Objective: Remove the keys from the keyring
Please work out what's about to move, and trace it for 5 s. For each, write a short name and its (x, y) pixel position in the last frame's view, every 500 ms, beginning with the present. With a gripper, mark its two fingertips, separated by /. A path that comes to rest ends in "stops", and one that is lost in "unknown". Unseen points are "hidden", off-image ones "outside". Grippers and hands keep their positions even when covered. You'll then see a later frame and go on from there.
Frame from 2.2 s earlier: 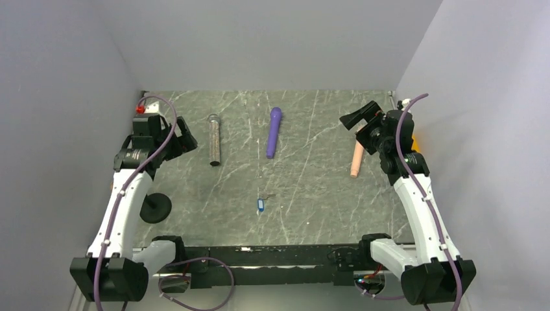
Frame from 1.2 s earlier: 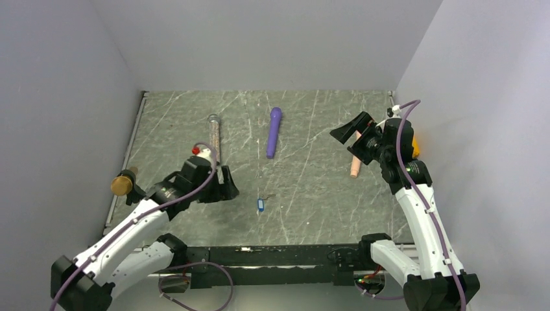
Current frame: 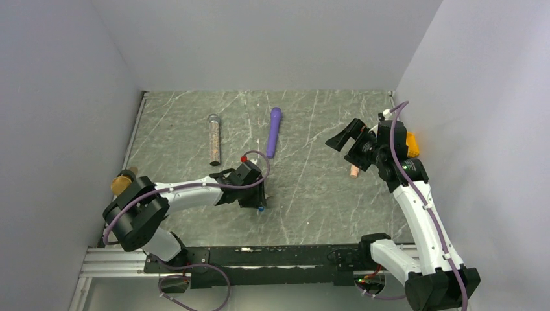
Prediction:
keyring with keys and blue tag: (264, 202) (266, 202) (266, 202) (265, 203) (265, 203) (265, 203) (266, 203) (269, 194) (270, 175) (272, 159) (275, 146)
robot's left gripper: (257, 205)/(265, 205) (261, 206)/(261, 206) (262, 204)/(262, 204) (255, 202)/(263, 202) (256, 206)/(271, 208) (261, 207)/(267, 208) (264, 208)/(264, 208) (268, 199)/(268, 199) (270, 173)/(270, 173) (272, 149)/(272, 149) (274, 146)/(274, 146)
robot's right gripper: (328, 142)/(345, 156) (328, 142)/(345, 156) (327, 142)/(345, 156) (321, 146)/(336, 160) (321, 146)/(336, 160) (321, 146)/(336, 160) (321, 147)/(337, 160) (318, 143)/(331, 157) (312, 141)/(315, 162) (295, 137)/(291, 162) (286, 129)/(281, 146)

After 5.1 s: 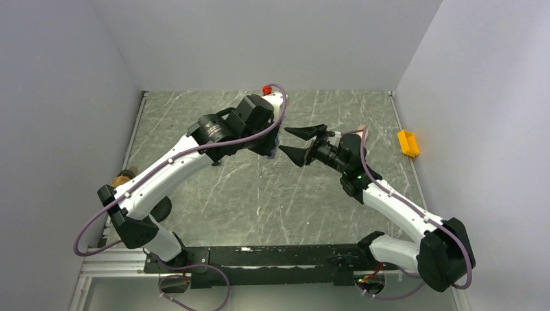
keyring with keys and blue tag: (276, 143) (277, 140) (276, 139) (275, 137) (275, 136) (275, 135) (273, 134) (277, 124) (281, 118) (284, 116) (286, 114)
robot's left gripper: (274, 146)/(274, 146) (274, 146)/(274, 146) (273, 144)/(273, 144) (272, 142)/(272, 142) (272, 142)/(272, 142) (268, 145)/(268, 145) (250, 149)/(268, 156) (250, 133)/(261, 136) (268, 127)/(275, 132) (274, 123)/(280, 126) (278, 113)/(283, 116)
robot's right gripper: (285, 129)/(280, 145) (277, 132)/(273, 148) (278, 129)/(271, 152) (272, 126)/(267, 146) (269, 132)/(268, 136) (269, 133)/(269, 134) (270, 132)/(270, 132) (271, 109)/(271, 109) (277, 106)/(277, 106) (280, 102)/(280, 102) (281, 102)/(281, 102)

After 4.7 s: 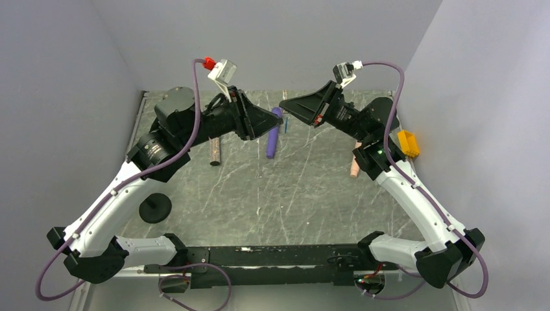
keyring with keys and blue tag: (285, 114) (286, 114) (287, 116) (288, 116) (288, 115) (288, 112) (289, 113) (285, 117) (285, 130) (286, 140) (288, 144)
robot's left gripper: (277, 116)/(282, 119) (282, 114)/(286, 116) (283, 112)/(286, 114) (283, 110)/(287, 112) (284, 108)/(286, 109) (286, 108)/(286, 108) (286, 110)/(286, 110) (277, 111)/(277, 111) (281, 132)/(281, 132) (282, 138)/(282, 138) (285, 141)/(285, 141)
robot's right gripper: (281, 102)/(281, 102) (281, 102)/(281, 102) (281, 101)/(281, 101) (282, 101)/(282, 101) (283, 100)/(283, 100) (283, 100)/(283, 100) (286, 102)/(283, 103) (290, 111)/(291, 110) (291, 138)/(293, 131) (289, 145)/(291, 140) (288, 144)/(289, 140)

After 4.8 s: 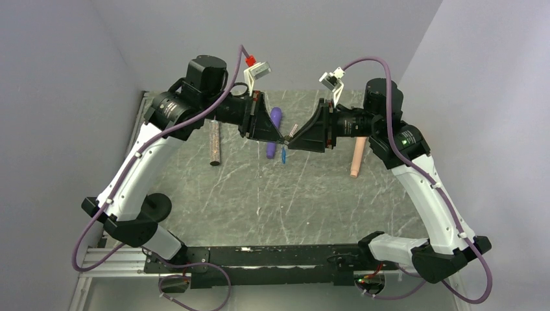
keyring with keys and blue tag: (287, 144) (291, 142) (291, 145) (292, 144) (292, 143) (291, 143) (291, 133) (293, 102) (298, 96) stops
robot's left gripper: (284, 141)/(284, 141) (287, 142)/(287, 142) (288, 141)/(288, 141) (288, 141)/(288, 141) (287, 142)/(287, 142) (287, 143)/(287, 143) (278, 129)/(285, 134) (265, 106)/(267, 113) (282, 88)/(283, 95) (290, 91)/(291, 97) (295, 93)/(295, 97)
robot's right gripper: (288, 144)/(290, 140) (287, 143)/(288, 140) (288, 147)/(289, 144) (288, 147)/(289, 143) (288, 143)/(288, 140) (289, 144)/(289, 144) (290, 131)/(290, 131) (290, 93)/(290, 93) (298, 89)/(298, 89) stops

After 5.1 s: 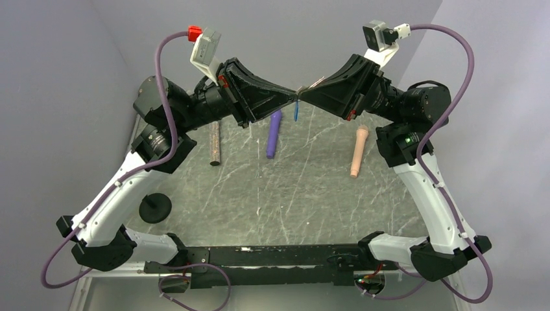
keyring with keys and blue tag: (302, 97) (302, 101) (297, 117) (297, 129) (301, 125) (316, 99) (334, 89) (319, 90) (313, 89) stops
robot's left gripper: (296, 94)/(296, 94) (295, 100)/(295, 100) (292, 118)/(292, 118) (293, 127)/(293, 127) (279, 118)/(284, 134) (247, 97)/(247, 105) (267, 77)/(271, 83) (268, 75)/(273, 82) (283, 79)/(287, 85) (303, 83)/(307, 87) (304, 82)/(305, 83)
robot's right gripper: (299, 93)/(299, 93) (299, 98)/(299, 98) (294, 113)/(294, 113) (296, 122)/(296, 122) (300, 123)/(300, 123) (318, 86)/(318, 86) (337, 75)/(337, 75) (317, 83)/(317, 83) (317, 83)/(317, 82) (311, 79)/(311, 79) (310, 82)/(310, 82)

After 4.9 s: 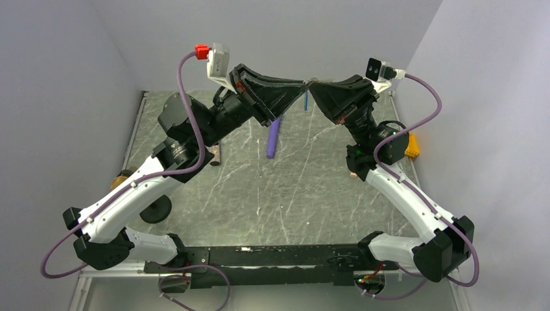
keyring with keys and blue tag: (310, 89) (309, 90) (307, 98) (301, 110) (296, 122) (291, 134) (290, 137) (277, 117) (281, 108) (301, 85) (303, 88)
robot's left gripper: (304, 83)/(306, 85) (306, 82)/(306, 82) (305, 86)/(305, 86) (301, 99)/(301, 99) (297, 113)/(297, 113) (292, 128)/(292, 128) (278, 115)/(288, 133) (230, 100)/(245, 127) (239, 91)/(255, 113) (253, 68)/(265, 84) (261, 68)/(270, 83)
robot's right gripper: (310, 82)/(310, 82) (309, 82)/(309, 82) (306, 87)/(306, 87) (302, 99)/(301, 99) (296, 113)/(296, 113) (289, 127)/(289, 127) (288, 131)/(288, 131) (272, 116)/(272, 116) (282, 96)/(282, 96) (300, 79)/(300, 79) (306, 80)/(306, 80)

